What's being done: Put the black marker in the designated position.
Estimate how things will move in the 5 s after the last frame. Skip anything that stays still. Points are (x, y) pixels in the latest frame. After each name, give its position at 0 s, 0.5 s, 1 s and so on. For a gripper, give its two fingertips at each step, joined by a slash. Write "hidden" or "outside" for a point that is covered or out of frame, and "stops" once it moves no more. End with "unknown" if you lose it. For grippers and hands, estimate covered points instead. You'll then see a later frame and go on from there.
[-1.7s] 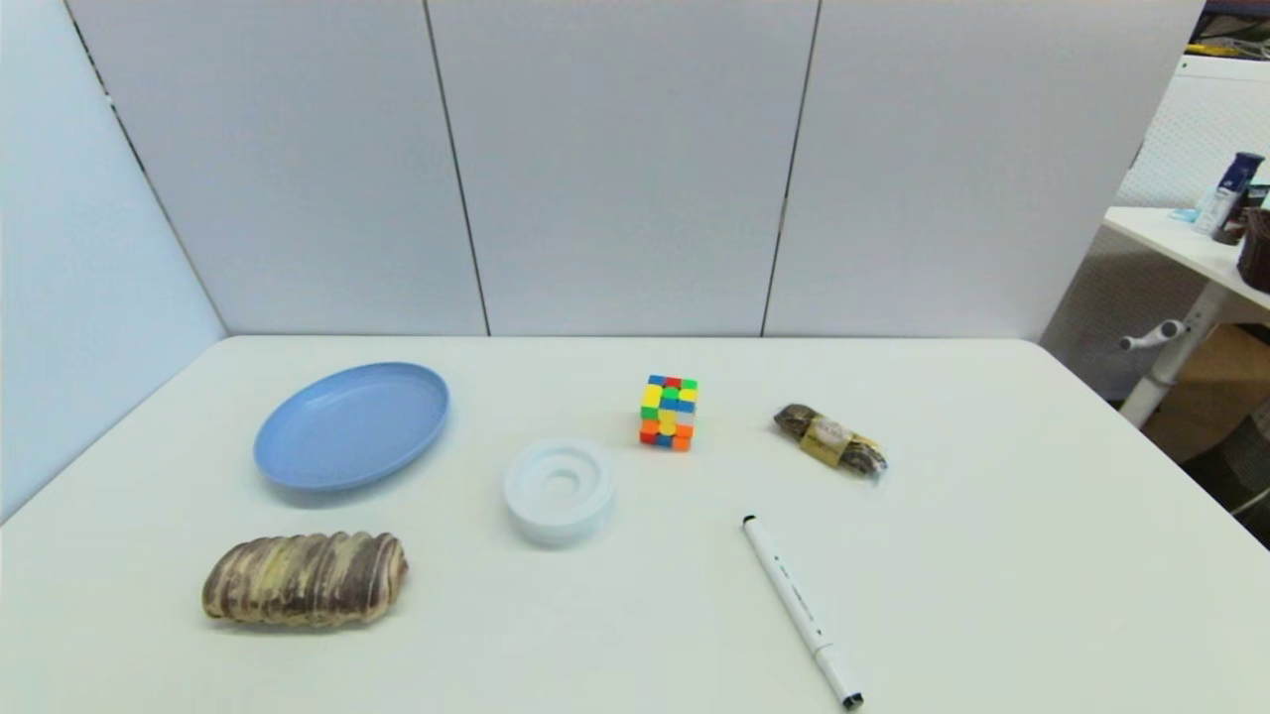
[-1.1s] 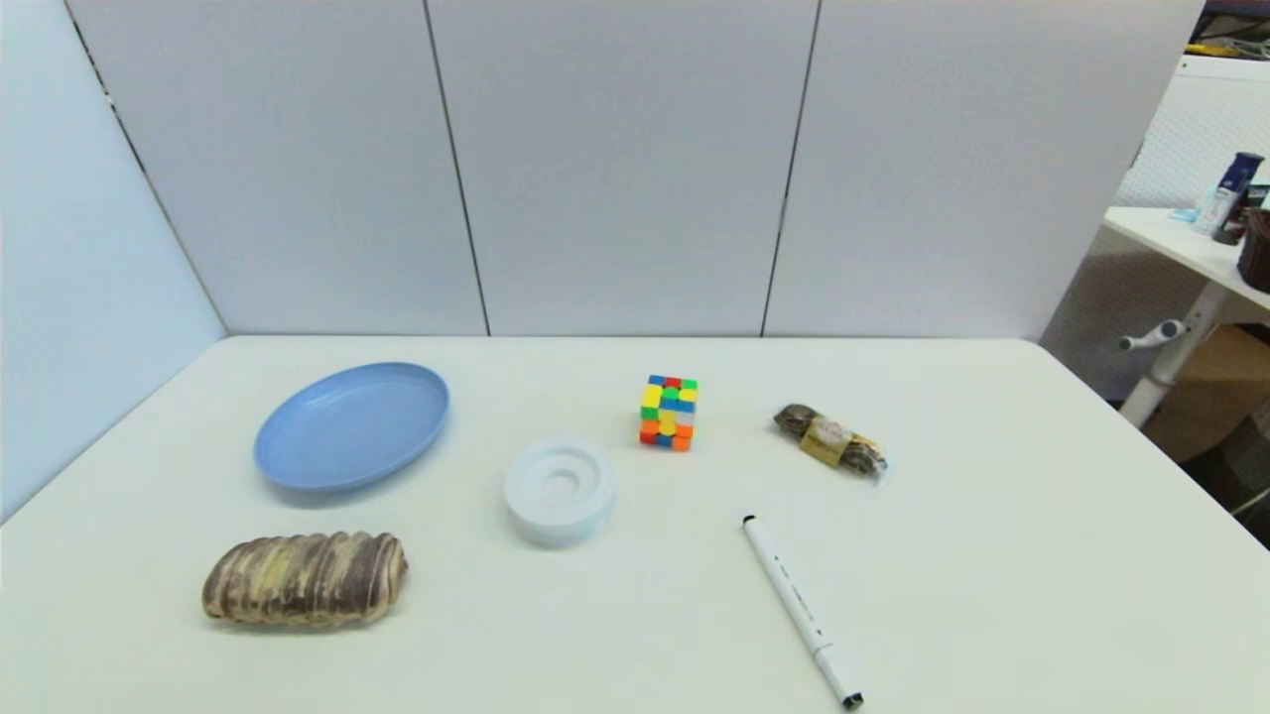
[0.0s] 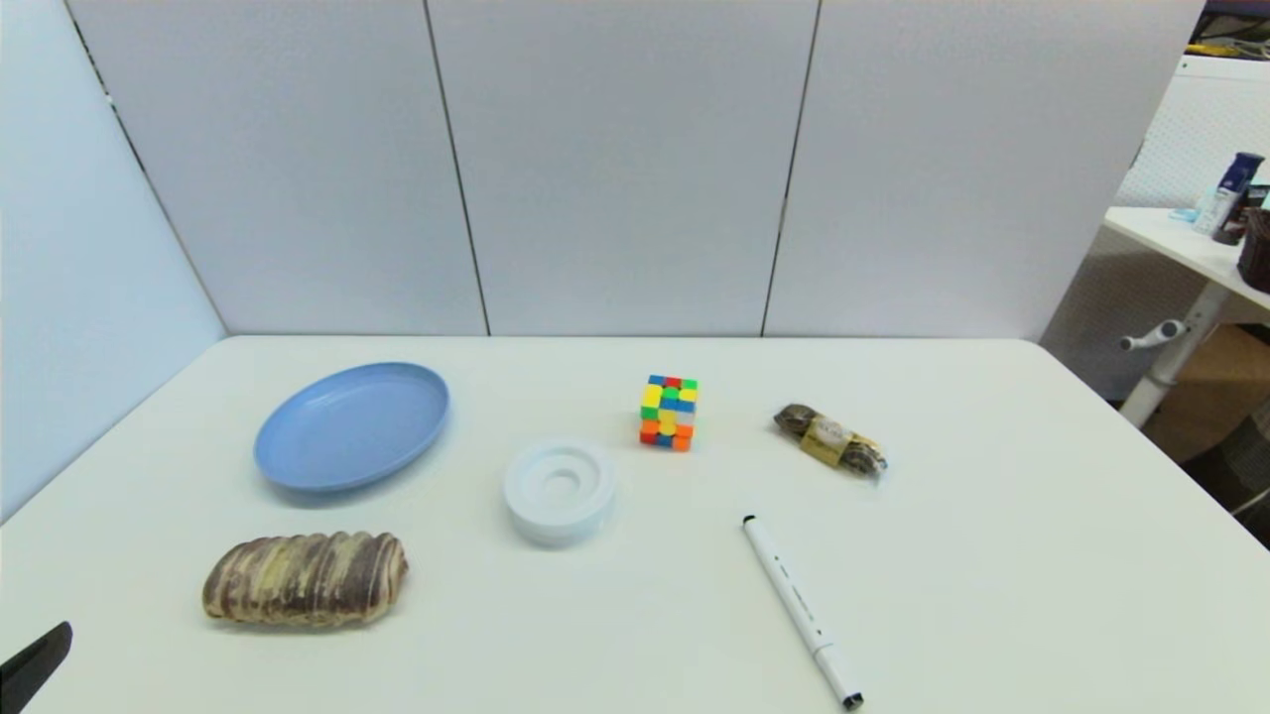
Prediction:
robot's left gripper: outside/(64, 640) (220, 445)/(281, 604) (521, 489)/(545, 676) (772, 494)/(820, 670) (866, 480)/(943, 627) (837, 461)/(943, 559) (768, 479)/(893, 512) (728, 530)/(850, 553) (747, 550)/(866, 561) (731, 559)/(845, 566) (728, 566)/(841, 573)

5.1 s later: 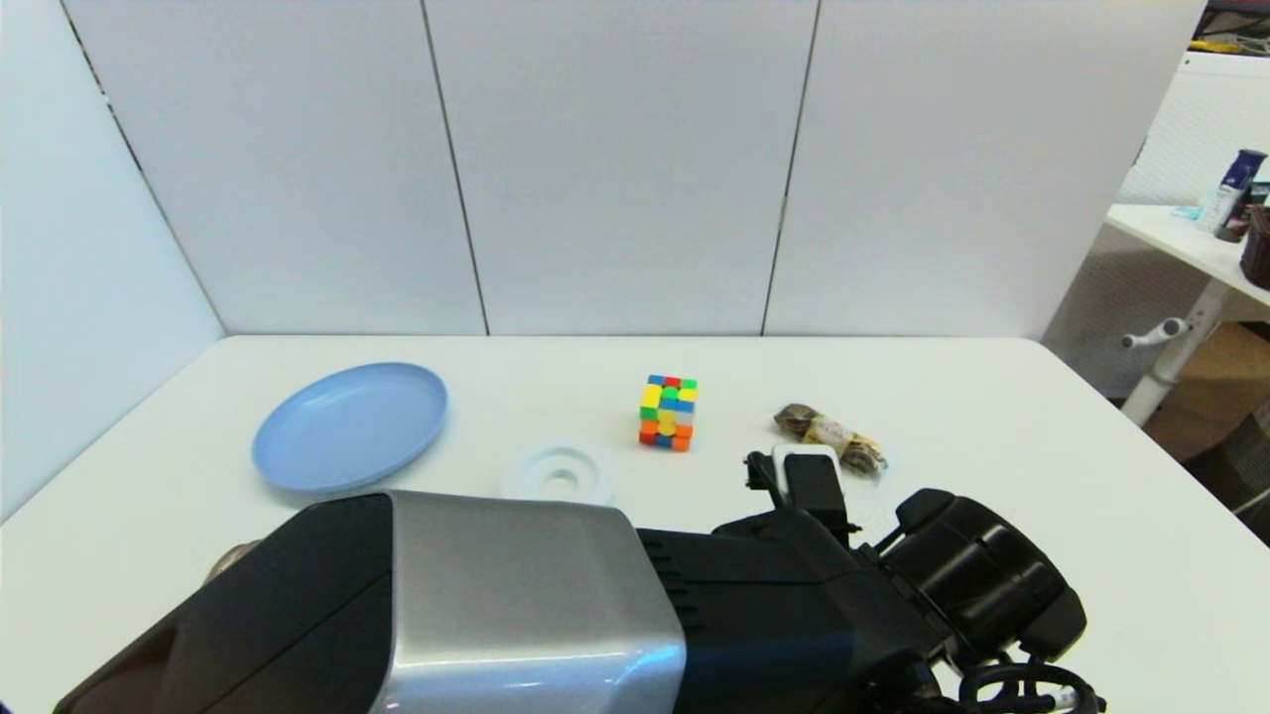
white marker with black ends: hidden hidden hidden hidden hidden (277, 251) (348, 258) (374, 311) (381, 311) (393, 336) (397, 342)
robot's left gripper: (726, 567)/(839, 575) (722, 572)/(834, 583) (760, 573)/(804, 578) (780, 563)/(792, 564) (598, 403)/(611, 405) (279, 209)/(290, 216) (379, 257)/(379, 266) (399, 316)/(398, 325) (399, 311)/(399, 319) (406, 336)/(406, 343) (409, 336)/(408, 352)

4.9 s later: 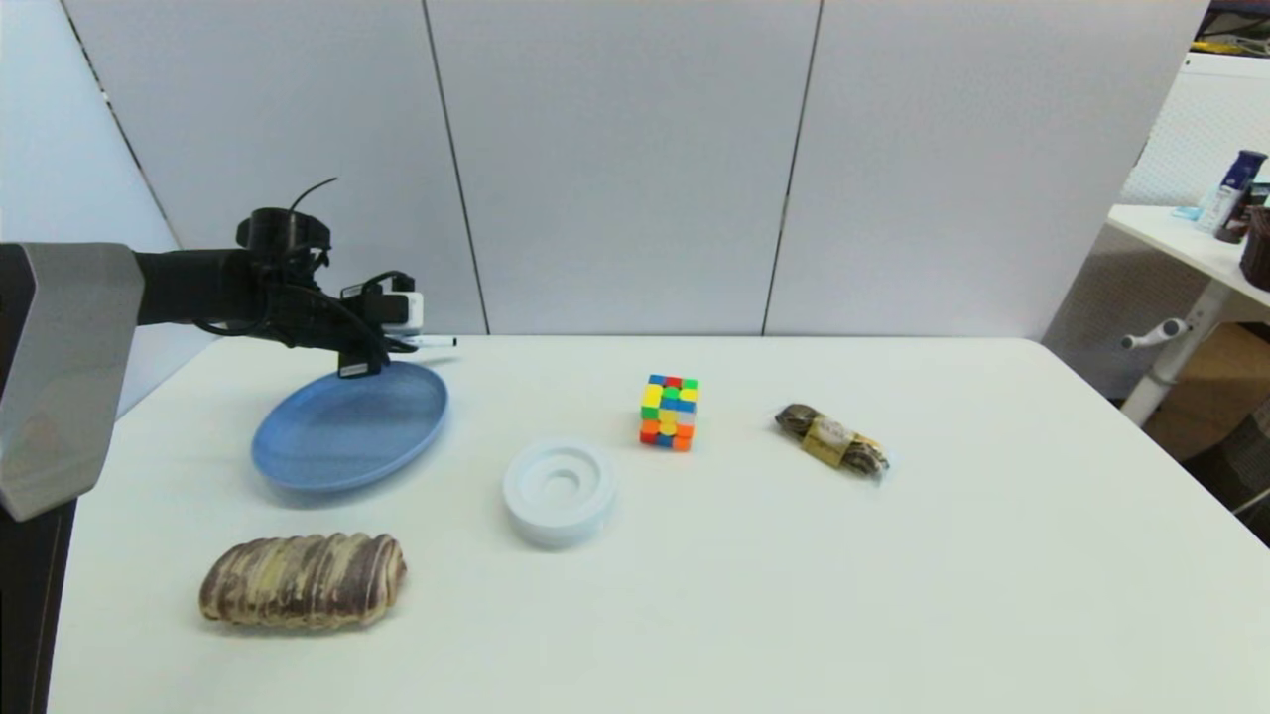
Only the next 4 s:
robot's left gripper: (409, 340)/(408, 347) (408, 317)/(408, 361) (320, 162)/(354, 237) (24, 194)/(170, 241) outside/(120, 684) outside outside stops

